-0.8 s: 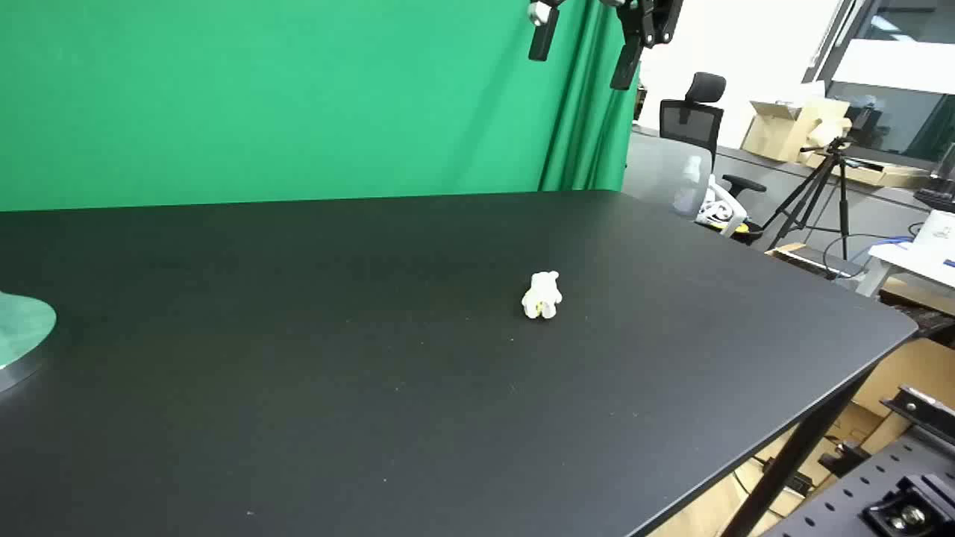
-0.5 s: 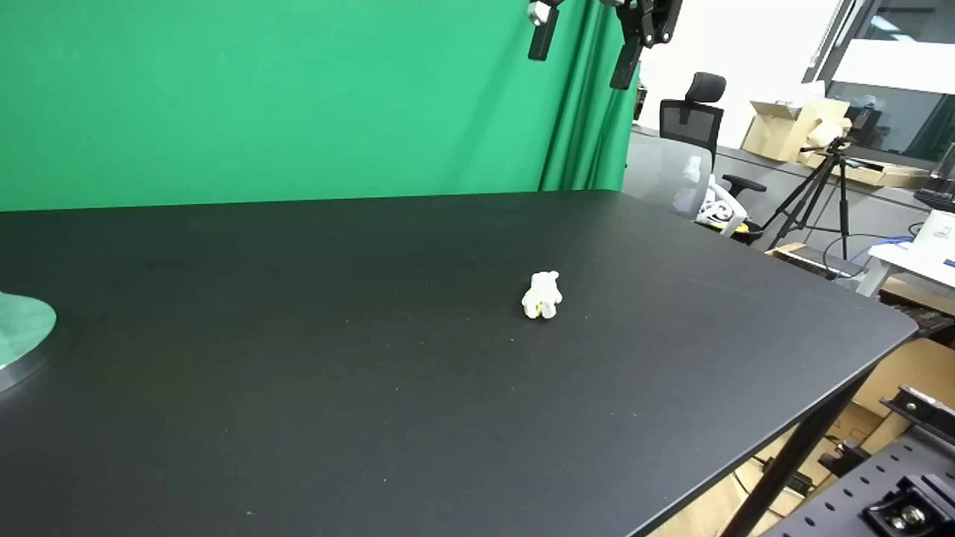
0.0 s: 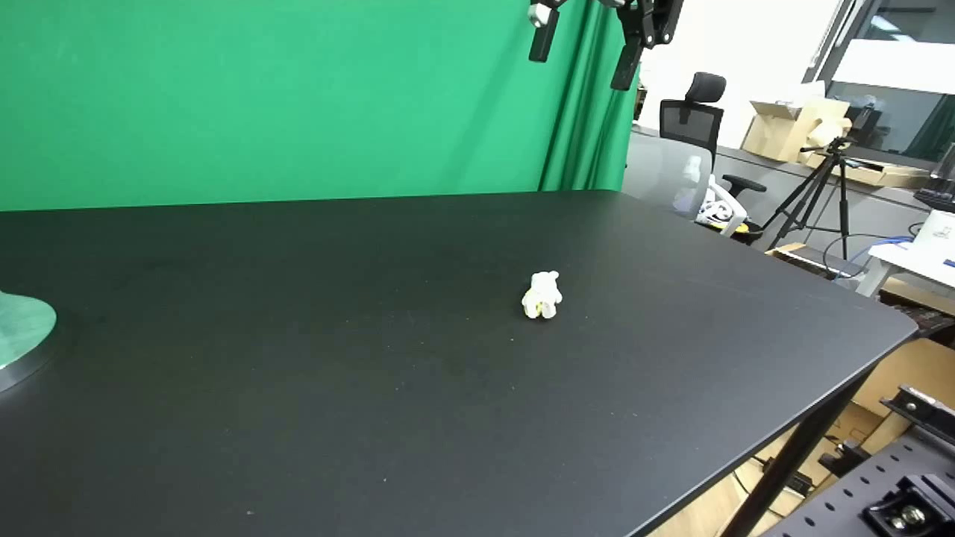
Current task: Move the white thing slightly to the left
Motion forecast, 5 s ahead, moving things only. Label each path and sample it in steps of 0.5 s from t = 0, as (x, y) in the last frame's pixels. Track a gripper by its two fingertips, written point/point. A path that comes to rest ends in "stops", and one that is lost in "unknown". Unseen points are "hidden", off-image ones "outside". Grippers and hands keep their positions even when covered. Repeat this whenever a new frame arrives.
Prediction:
gripper: (615, 86)/(541, 60) (647, 122)/(575, 111) (658, 178)/(590, 169) (611, 227)/(549, 216) (564, 248)/(506, 235) (536, 267)/(478, 249) (528, 274)/(470, 254) (522, 272)/(462, 253) (507, 254)/(442, 236) (541, 260)/(474, 239) (556, 265)/(490, 237)

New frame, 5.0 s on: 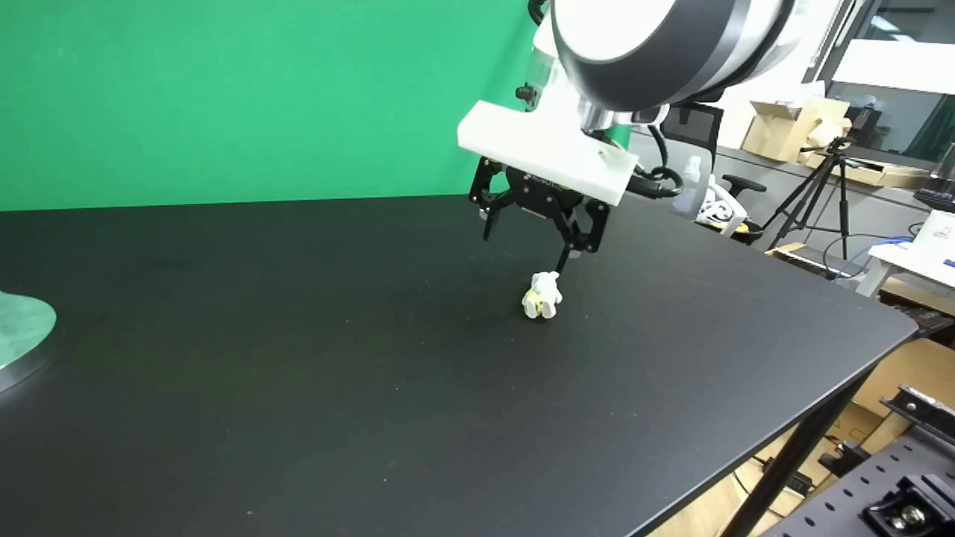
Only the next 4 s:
small white plush toy: (542, 295) (542, 295) (542, 295) (542, 295) (536, 295) (525, 293) (506, 284) (481, 277) (486, 294)
gripper: (556, 265)/(490, 237) (561, 269)/(495, 241) (556, 269)/(492, 242) (559, 280)/(501, 255) (561, 294)/(512, 275) (542, 293)/(521, 285) (515, 279)/(496, 273) (473, 268)/(454, 266) (480, 276)/(454, 281)

